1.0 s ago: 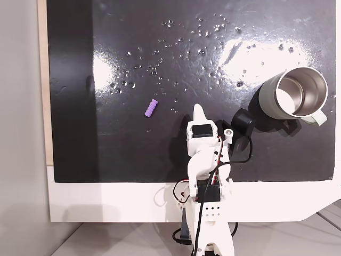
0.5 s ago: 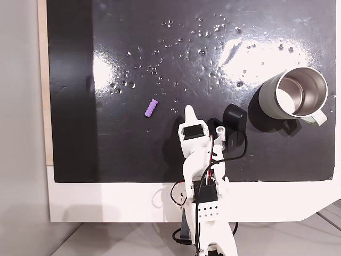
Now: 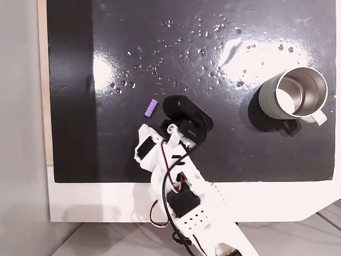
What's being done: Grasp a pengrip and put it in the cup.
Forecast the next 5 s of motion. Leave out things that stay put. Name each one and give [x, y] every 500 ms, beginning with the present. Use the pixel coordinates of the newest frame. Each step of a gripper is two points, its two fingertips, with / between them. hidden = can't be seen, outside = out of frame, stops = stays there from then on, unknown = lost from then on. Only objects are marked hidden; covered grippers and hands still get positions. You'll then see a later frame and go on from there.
purple pen grip: [151, 108] hidden hidden hidden hidden hidden hidden hidden hidden [328, 85] [321, 87]
gripper: [152, 128]/[152, 128] [142, 130]/[140, 129] [146, 127]/[138, 122] [157, 109]/[147, 105] [160, 114]/[150, 112] [163, 112]/[158, 111] [166, 108]/[166, 107] [192, 119]/[191, 119] [273, 103]/[273, 103] [328, 88]/[328, 88] [325, 91]/[325, 90]

